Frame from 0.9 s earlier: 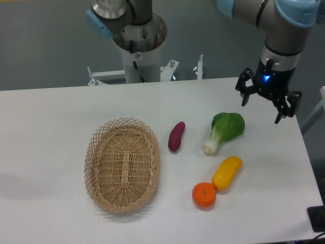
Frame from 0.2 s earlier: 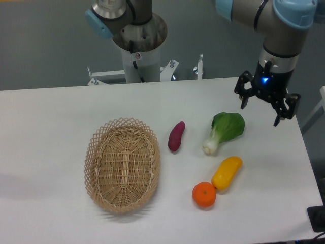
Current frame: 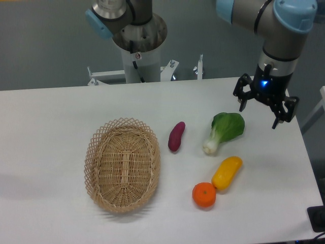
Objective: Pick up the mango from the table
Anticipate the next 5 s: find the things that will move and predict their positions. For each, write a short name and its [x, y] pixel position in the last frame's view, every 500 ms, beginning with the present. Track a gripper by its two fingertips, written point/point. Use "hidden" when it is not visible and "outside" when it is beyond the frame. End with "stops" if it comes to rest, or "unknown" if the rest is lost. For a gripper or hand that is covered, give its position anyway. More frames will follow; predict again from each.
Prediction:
yellow mango: [227, 173] [227, 173] [227, 173] [227, 173] [227, 173] [227, 173] [225, 173] [231, 175] [228, 175] [213, 164] [202, 154]
gripper: [273, 124]/[243, 109] [266, 144]/[237, 128] [258, 179]/[229, 165] [245, 186]/[219, 172] [240, 180]/[216, 166] [237, 181]/[213, 167] [233, 182]/[215, 172] [233, 181]/[221, 174] [241, 182]/[227, 175] [219, 173]/[203, 169] [205, 151]/[188, 146]

